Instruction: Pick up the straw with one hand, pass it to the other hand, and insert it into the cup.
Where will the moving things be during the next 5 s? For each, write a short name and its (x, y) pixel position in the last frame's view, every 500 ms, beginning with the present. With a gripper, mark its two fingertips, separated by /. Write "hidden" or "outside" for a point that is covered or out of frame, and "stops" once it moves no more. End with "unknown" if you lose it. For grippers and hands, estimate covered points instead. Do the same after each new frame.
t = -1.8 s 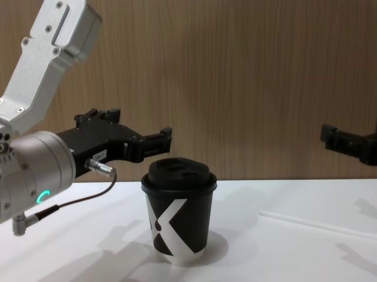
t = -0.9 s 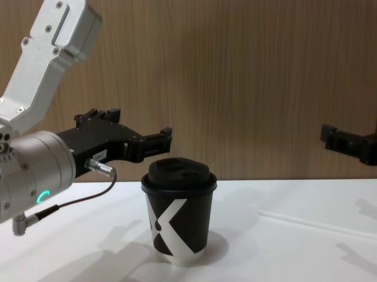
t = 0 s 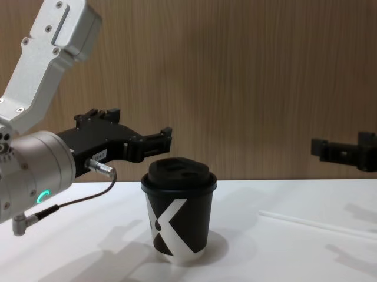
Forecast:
right gripper: (315, 147)/(362, 139) (332, 164)/(368, 157) (348, 184)/(376, 177) (361, 206)/(376, 197) (365, 220)/(376, 209) (367, 231)/(376, 219) (368, 235)/(376, 224) (369, 237)/(376, 227) (370, 238)/(376, 230) (370, 239)/(376, 232) (373, 238)/(376, 234)

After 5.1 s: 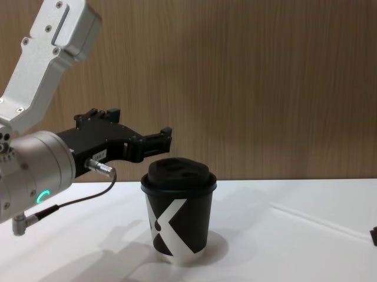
white straw: (338, 227) (341, 221) (338, 190) (335, 159) (315, 105) (259, 47) (212, 23) (192, 18) (183, 18) (180, 18) (179, 18)
left gripper: (168, 133)/(115, 114) (168, 133)/(115, 114) (168, 133)/(115, 114) (168, 133)/(115, 114) (168, 133)/(115, 114) (168, 133)/(115, 114) (168, 133)/(115, 114) (168, 133)/(115, 114) (167, 133)/(115, 114) (162, 103)/(109, 91) (150, 60)/(105, 69)
right gripper: (374, 237)/(376, 234) (376, 233)/(376, 230) (373, 202)/(374, 199) (369, 172)/(372, 169) (346, 121)/(349, 120) (290, 66)/(294, 68) (237, 39)/(242, 43) (219, 35)/(223, 39) (210, 38)/(214, 42) (208, 39)/(212, 44) (207, 40)/(211, 44)

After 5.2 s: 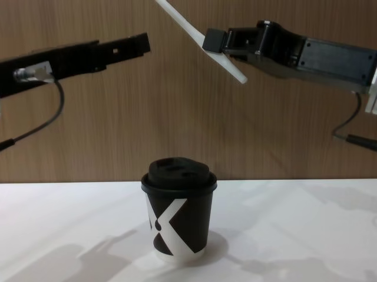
left gripper: (145, 43)/(103, 61) (141, 31)/(100, 49) (146, 32)/(112, 60) (160, 24)/(132, 56) (171, 8)/(145, 43) (175, 5)/(153, 32) (179, 2)/(161, 21) (178, 0)/(165, 11) (171, 0)/(162, 2) (165, 0)/(162, 0) (163, 0)/(162, 0)

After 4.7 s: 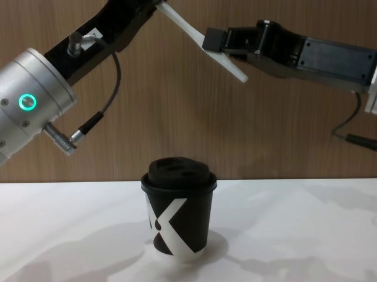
white straw: (178, 20) (178, 24) (178, 29) (177, 37) (175, 47) (175, 58) (174, 70) (172, 77) (168, 82) (168, 89) (171, 96)
left gripper: (163, 0)/(161, 0) (164, 0)/(162, 0) (165, 0)/(162, 0) (169, 2)/(166, 3) (176, 6)/(170, 8) (179, 18)/(173, 20) (182, 33)/(175, 34) (180, 42)/(174, 43) (176, 50)/(170, 50) (177, 58)/(171, 59) (181, 68)/(174, 69)
right gripper: (207, 39)/(211, 45) (200, 33)/(213, 46) (193, 28)/(216, 48) (202, 24)/(229, 49) (222, 22)/(249, 49) (228, 22)/(255, 50) (232, 23)/(259, 50) stops

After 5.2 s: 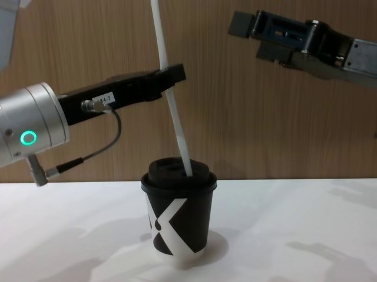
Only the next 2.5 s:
white straw: (171, 99) (176, 108) (192, 137) (199, 160) stops
left gripper: (181, 72)/(176, 73) (187, 87)/(180, 87) (202, 92)/(181, 92) (207, 90)/(169, 91) (200, 89)/(160, 92) (197, 86)/(155, 87)

